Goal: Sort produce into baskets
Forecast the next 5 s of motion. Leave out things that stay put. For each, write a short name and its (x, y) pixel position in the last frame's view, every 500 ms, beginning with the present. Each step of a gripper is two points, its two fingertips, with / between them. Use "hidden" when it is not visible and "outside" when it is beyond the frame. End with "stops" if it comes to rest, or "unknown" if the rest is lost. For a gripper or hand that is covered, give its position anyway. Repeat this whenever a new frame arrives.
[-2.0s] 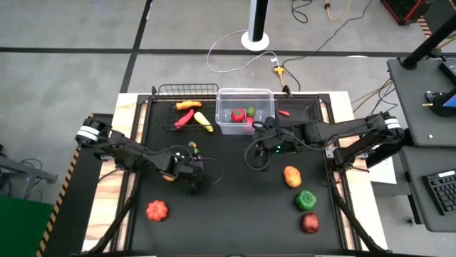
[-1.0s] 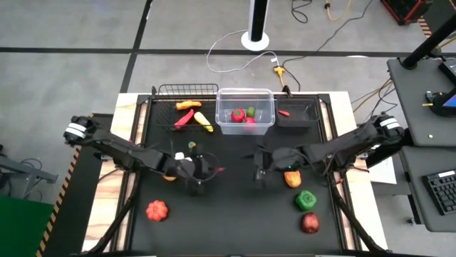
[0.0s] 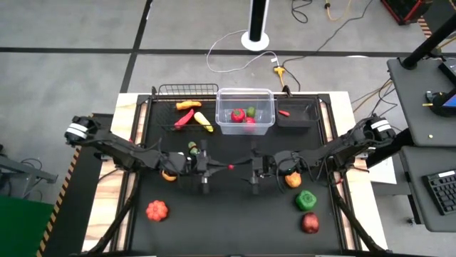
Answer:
small red chili pepper: (229, 167) (229, 178) (222, 181) (222, 181) (222, 181) hidden hidden hidden (294, 114) (294, 114) hidden
left gripper: (228, 168)/(228, 165) (225, 170)/(225, 166) (208, 176)/(208, 170) (195, 177)/(195, 169) (188, 175)/(188, 168) stops
right gripper: (231, 164)/(232, 168) (232, 165)/(233, 168) (237, 168)/(238, 174) (228, 177)/(230, 187) (220, 176)/(222, 186) (225, 177)/(225, 182) (244, 165)/(245, 170) (264, 142)/(264, 148) (284, 119)/(284, 126) (289, 110)/(290, 118) (278, 119)/(278, 128)

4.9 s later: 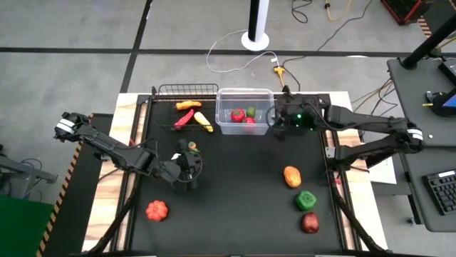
left gripper: (187, 176)/(187, 168) (189, 177)/(190, 171) (199, 173)/(200, 170) (198, 171)/(198, 168) stops
right gripper: (280, 116)/(280, 125) (269, 131)/(270, 138) (253, 154)/(254, 159) (240, 168)/(240, 172) (234, 171)/(234, 175) (234, 171)/(235, 175) (252, 168)/(254, 174) (274, 166)/(278, 176) (284, 167)/(288, 181) stops

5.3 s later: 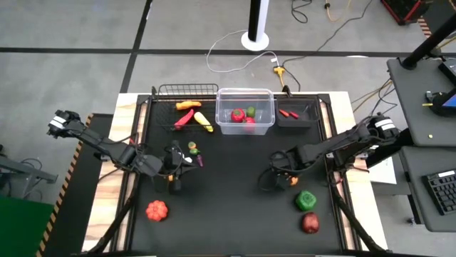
orange potato: (291, 176) (270, 165) (245, 165) (227, 173) (227, 173) (227, 173) (227, 172) (221, 163) (199, 129) (182, 106) (178, 105)
left gripper: (199, 168)/(199, 166) (201, 170)/(201, 168) (207, 177)/(208, 171) (213, 174)/(214, 163) (221, 178)/(222, 160) (227, 179)/(227, 160) (229, 177)/(229, 162) (223, 169)/(220, 153) (200, 136)/(196, 121) (184, 114)/(179, 101) (182, 114)/(177, 101)
right gripper: (288, 168)/(291, 183) (269, 158)/(271, 171) (246, 160)/(247, 169) (229, 165)/(230, 169) (229, 165)/(230, 169) (230, 165)/(230, 169) (231, 164)/(231, 173) (236, 159)/(237, 177) (242, 154)/(242, 169) stops

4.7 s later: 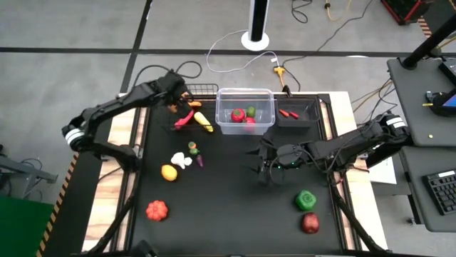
left gripper: (181, 111)/(176, 99) (182, 115)/(177, 102) (185, 113)/(180, 101) (187, 116)/(180, 100) (186, 116)/(178, 99) (183, 125)/(176, 108) (184, 143)/(179, 127) (185, 163)/(184, 147) (183, 177)/(186, 160) (177, 180)/(182, 163) (172, 182)/(177, 165)

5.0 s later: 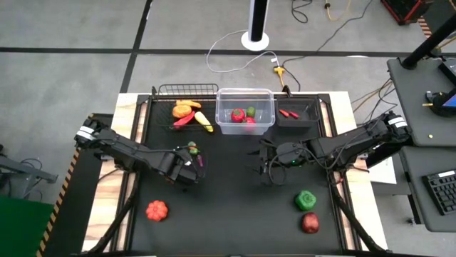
yellow lemon: hidden hidden hidden (169, 173) (169, 173) (169, 173) (175, 170) (200, 150) (215, 130) (230, 110) (238, 101)
left gripper: (172, 182)/(177, 165) (170, 182)/(176, 165) (167, 182)/(174, 165) (165, 182)/(172, 164) (165, 182)/(171, 164) (166, 181)/(171, 165) (173, 177)/(177, 163) (199, 157)/(200, 142) (214, 138)/(215, 124) (228, 118)/(231, 105) (237, 108)/(240, 96)
right gripper: (247, 153)/(246, 167) (247, 153)/(246, 167) (247, 153)/(246, 167) (247, 153)/(246, 167) (247, 153)/(246, 167) (247, 153)/(246, 167) (247, 153)/(246, 167) (248, 152)/(247, 165) (251, 149)/(250, 163) (254, 147)/(253, 161) (255, 146)/(255, 160)

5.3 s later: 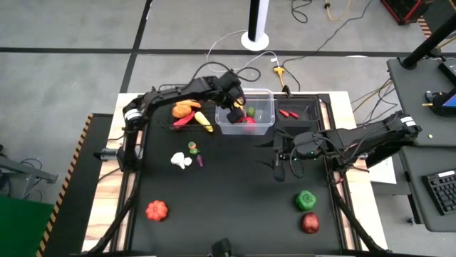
yellow lemon: (237, 104) (236, 106) (234, 107) (235, 107) (235, 106) (234, 113) (231, 124) stops
left gripper: (236, 111)/(239, 99) (234, 114)/(237, 101) (234, 114)/(237, 101) (234, 114)/(237, 101) (234, 114)/(237, 101) (234, 114)/(237, 100) (234, 116)/(237, 99) (227, 130)/(230, 112) (204, 148)/(205, 131) (186, 164)/(187, 147) (185, 168)/(186, 151)
right gripper: (255, 146)/(255, 160) (255, 146)/(255, 160) (255, 146)/(255, 160) (255, 146)/(255, 160) (255, 146)/(255, 160) (255, 146)/(255, 160) (256, 146)/(255, 160) (257, 147)/(256, 161) (258, 153)/(258, 167) (255, 155)/(255, 169) (255, 161)/(257, 176)

